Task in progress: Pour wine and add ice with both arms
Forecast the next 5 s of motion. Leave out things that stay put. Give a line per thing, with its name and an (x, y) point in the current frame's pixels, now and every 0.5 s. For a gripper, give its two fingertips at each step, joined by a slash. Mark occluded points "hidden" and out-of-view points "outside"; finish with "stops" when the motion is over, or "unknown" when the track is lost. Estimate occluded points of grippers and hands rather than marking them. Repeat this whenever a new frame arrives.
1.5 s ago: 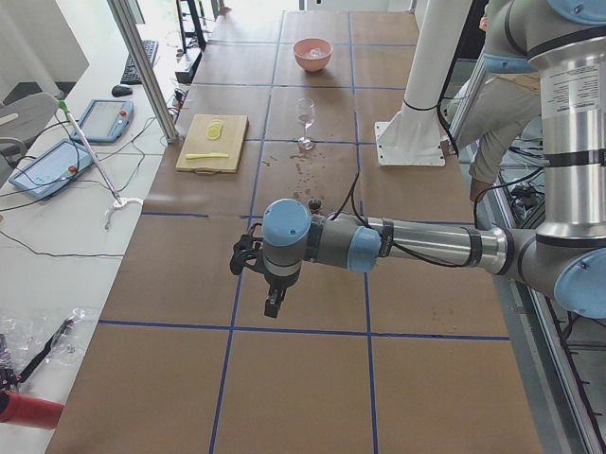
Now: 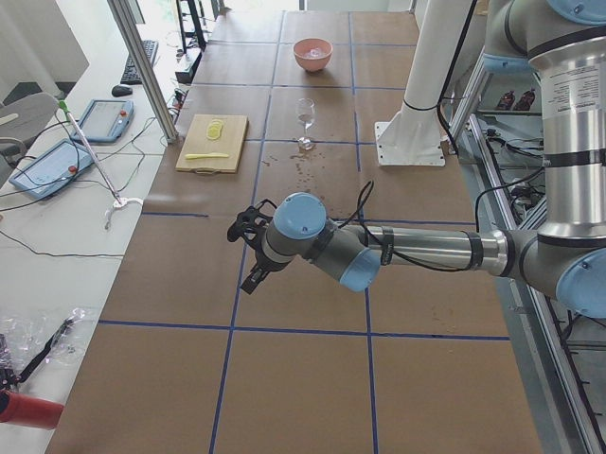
robot's left gripper: (250, 286)/(271, 260) (242, 266)/(267, 244) (243, 241)/(270, 222) (246, 206)/(269, 188) (262, 187)/(278, 169) (287, 194)/(298, 175) (301, 208)/(308, 189) (306, 216)/(313, 197) (308, 224)/(314, 206) (309, 224)/(313, 212) (311, 223)/(314, 215)

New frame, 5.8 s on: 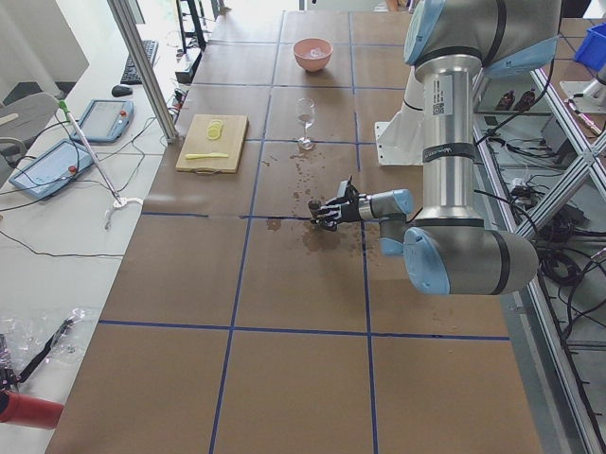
steel jigger: (314, 213) (314, 213) (314, 205) (314, 192) (314, 178) (311, 154) (308, 130) (306, 119) (304, 114) (303, 109) (301, 107)
robot's left gripper: (311, 221)/(314, 213) (311, 221)/(313, 213) (311, 217)/(312, 213) (310, 210)/(312, 205) (310, 182)/(313, 178) (306, 155)/(309, 152) (302, 133)/(305, 131) (303, 117)/(305, 116) (302, 115)/(305, 115) (299, 111)/(301, 112) (296, 105)/(298, 107)

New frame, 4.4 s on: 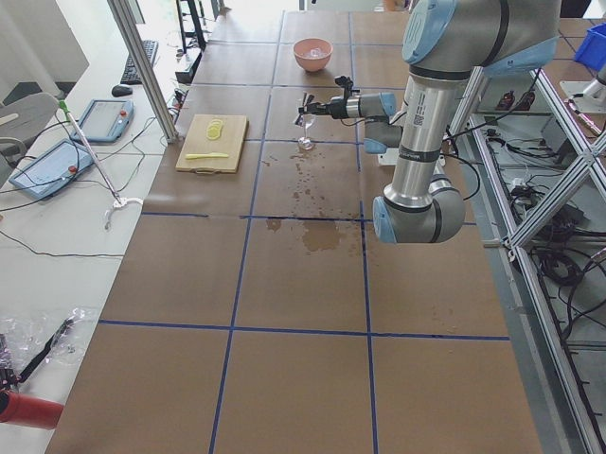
steel jigger: (303, 110) (301, 107) (300, 105) (299, 104) (298, 103) (298, 100) (298, 97) (297, 92) (294, 94) (293, 108) (295, 127)
robot's left gripper: (299, 112)/(302, 112) (297, 106)/(299, 108) (295, 104)/(297, 107) (295, 103)/(296, 106) (294, 102)/(295, 106) (293, 100)/(294, 104) (292, 94)/(293, 100) (292, 91)/(293, 96) (289, 88)/(290, 93) (288, 104)/(289, 108) (288, 134)/(290, 138)

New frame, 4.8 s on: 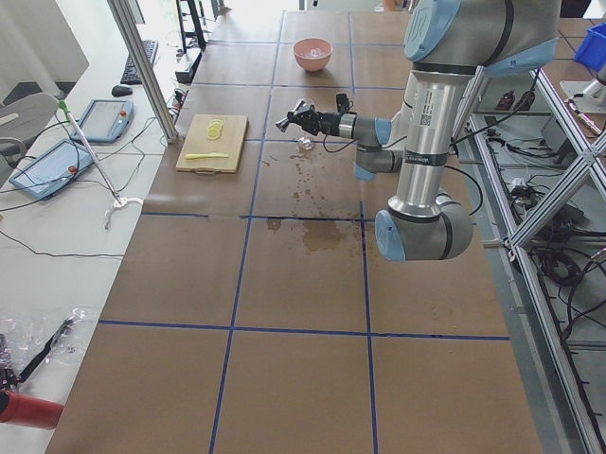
steel jigger: (293, 116) (298, 142) (304, 168) (307, 187) (309, 198) (310, 209) stops
robot's left gripper: (288, 119)/(289, 123) (291, 153)/(293, 156) (299, 177)/(302, 178) (306, 193)/(310, 191) (309, 208)/(312, 204) (308, 215)/(312, 211) (308, 217)/(311, 213) (307, 216)/(310, 212) (307, 217)/(311, 212) (302, 221)/(315, 205) (298, 213)/(310, 195)

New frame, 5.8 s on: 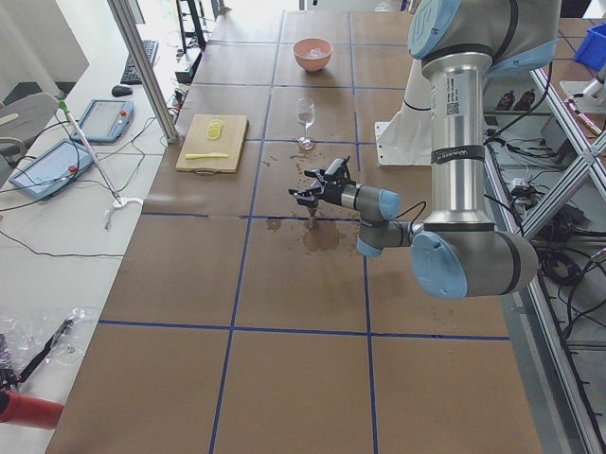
robot's left gripper: (285, 189)/(300, 173) (243, 199)/(263, 188) (202, 225)/(227, 212) (191, 269)/(212, 247) (208, 312)/(226, 285) (255, 339)/(266, 306) (271, 334)/(287, 302) (266, 328)/(283, 297) stops
robot's right gripper: (314, 6)/outside (314, 6)/outside (314, 6)/outside (314, 6)/outside (316, 6)/outside (315, 4)/outside (311, 6)/(309, 0) (311, 21)/(311, 15) (313, 42)/(312, 34) (315, 54)/(314, 46) (315, 56)/(314, 48)

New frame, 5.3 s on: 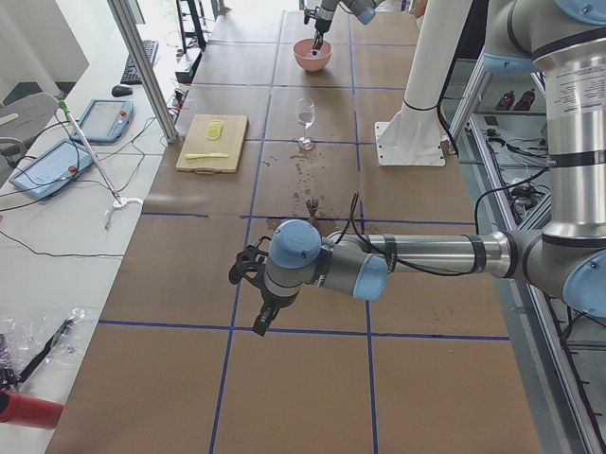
ice cube: (313, 53) (313, 51) (304, 53) (295, 55) (291, 66) (295, 89) (301, 95) (307, 101) (309, 106) (307, 111) (306, 116)
robot's right gripper: (314, 55)/(313, 51) (312, 53)/(312, 51) (307, 46)/(306, 44) (290, 50)/(290, 48) (291, 63)/(291, 60) (294, 88)/(294, 85) (301, 99)/(301, 96) (307, 101)/(307, 97) (310, 103)/(310, 95) (312, 95)/(312, 80) (294, 63)/(292, 50)

